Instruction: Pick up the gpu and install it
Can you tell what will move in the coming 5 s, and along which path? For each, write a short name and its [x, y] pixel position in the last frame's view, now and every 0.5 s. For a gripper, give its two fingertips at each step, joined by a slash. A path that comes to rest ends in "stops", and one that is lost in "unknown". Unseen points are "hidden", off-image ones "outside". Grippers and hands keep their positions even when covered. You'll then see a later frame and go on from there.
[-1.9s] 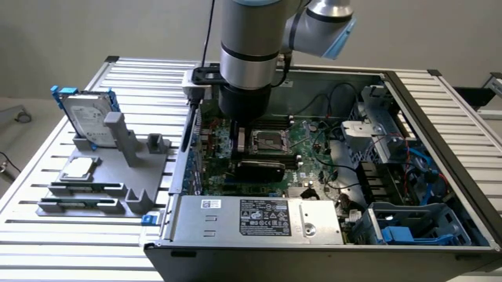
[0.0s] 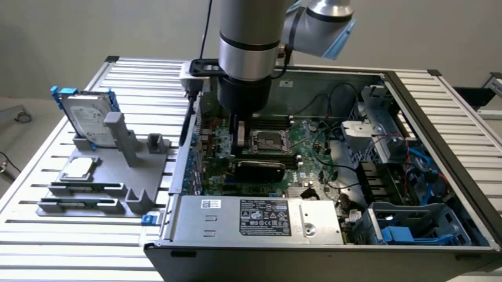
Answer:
gripper: [237, 152]/[237, 152] [237, 150]/[237, 150] [237, 149]/[237, 150] [237, 146]/[237, 153] [237, 145]/[237, 156] [239, 148]/[239, 159] [242, 150]/[243, 161] [244, 150]/[245, 165] [244, 152]/[245, 169] [244, 155]/[245, 172] [243, 157]/[244, 174]

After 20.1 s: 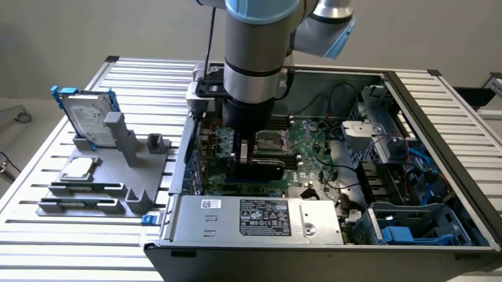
gripper: [241, 162]/[241, 170] [241, 163]/[241, 170] [241, 164]/[241, 171] [241, 164]/[241, 171] [241, 160]/[241, 172] [241, 154]/[240, 169] [241, 150]/[240, 165] [241, 146]/[240, 160] [240, 150]/[240, 156] [240, 153]/[240, 153] [241, 154]/[241, 154]

